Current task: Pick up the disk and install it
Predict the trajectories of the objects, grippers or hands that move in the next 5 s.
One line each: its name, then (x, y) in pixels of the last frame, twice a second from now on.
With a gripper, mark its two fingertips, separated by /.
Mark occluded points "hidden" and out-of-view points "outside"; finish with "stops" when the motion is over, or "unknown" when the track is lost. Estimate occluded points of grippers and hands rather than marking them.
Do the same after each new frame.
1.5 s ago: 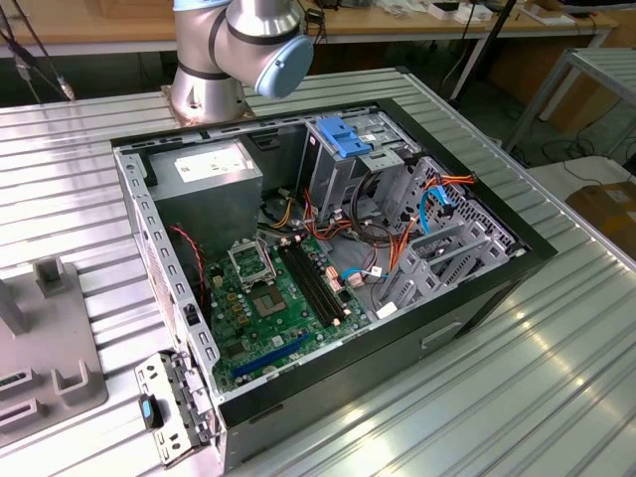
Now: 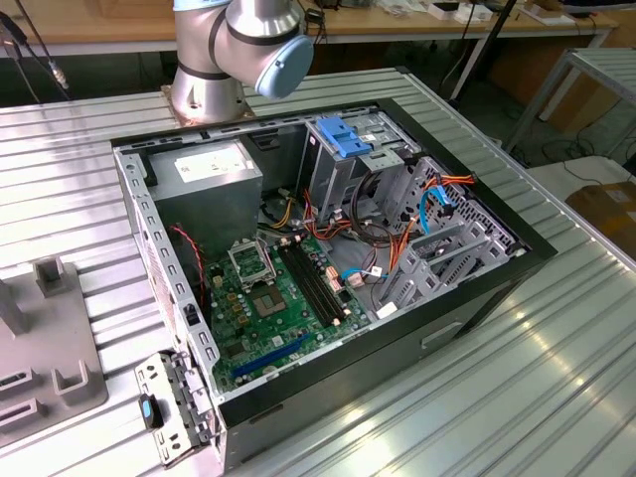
hard disk in blue caddy: hidden hidden hidden hidden hidden (18, 58) (50, 55) (83, 52) (115, 48) (148, 45) (180, 44)

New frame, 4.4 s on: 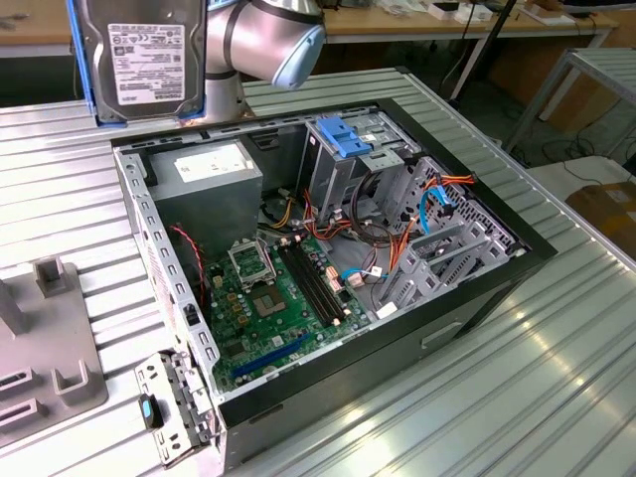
hard disk in blue caddy: (141, 46) (173, 44) (205, 42) (233, 40) (259, 38) (285, 36) (309, 35) (322, 34) (335, 32) (349, 31) (361, 33)

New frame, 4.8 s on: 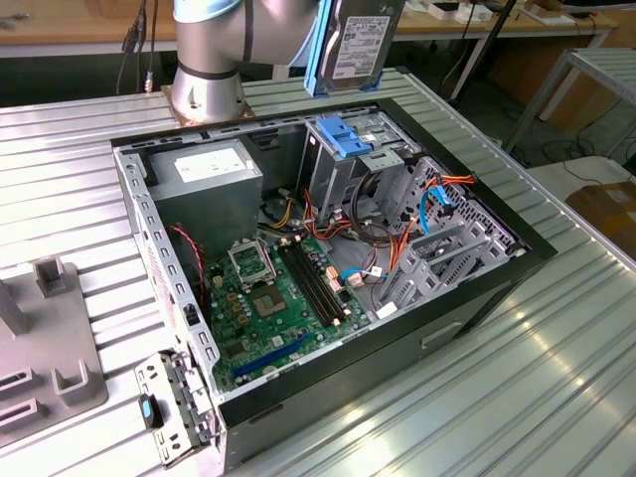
hard disk in blue caddy: (357, 31) (368, 38) (379, 44) (390, 51) (401, 58) (418, 72) (435, 87) (453, 103) (472, 125) (487, 142) (498, 155)
gripper: outside outside outside outside/(399, 7) (397, 5)/(414, 19) (414, 18)/(432, 33) (433, 33)/(453, 49) (451, 47)/(472, 64) (478, 69)/(501, 87) (504, 90)/(529, 109) (515, 100)/(541, 121)

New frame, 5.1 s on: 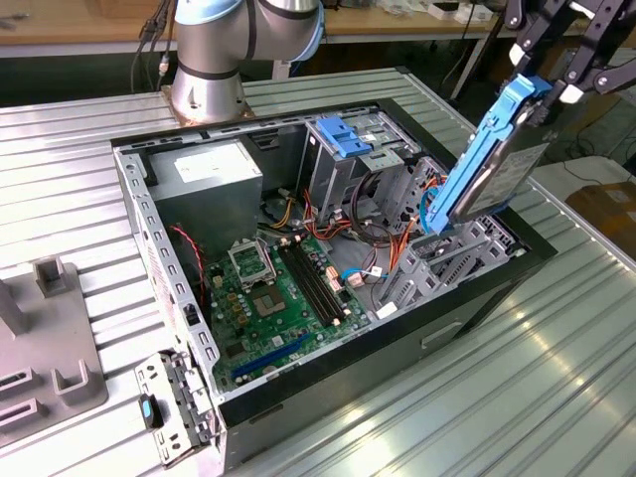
hard disk in blue caddy: (500, 157) (497, 171) (494, 182) (491, 183) (488, 184) (485, 185) (483, 186) (480, 189) (478, 193) stops
gripper: (516, 103)/(542, 123) (514, 119)/(539, 140) (508, 134)/(532, 155) (496, 131)/(518, 150) (496, 131)/(518, 150) (495, 134)/(518, 152) (492, 140)/(514, 158) (489, 146)/(510, 164) (487, 149)/(507, 168) stops

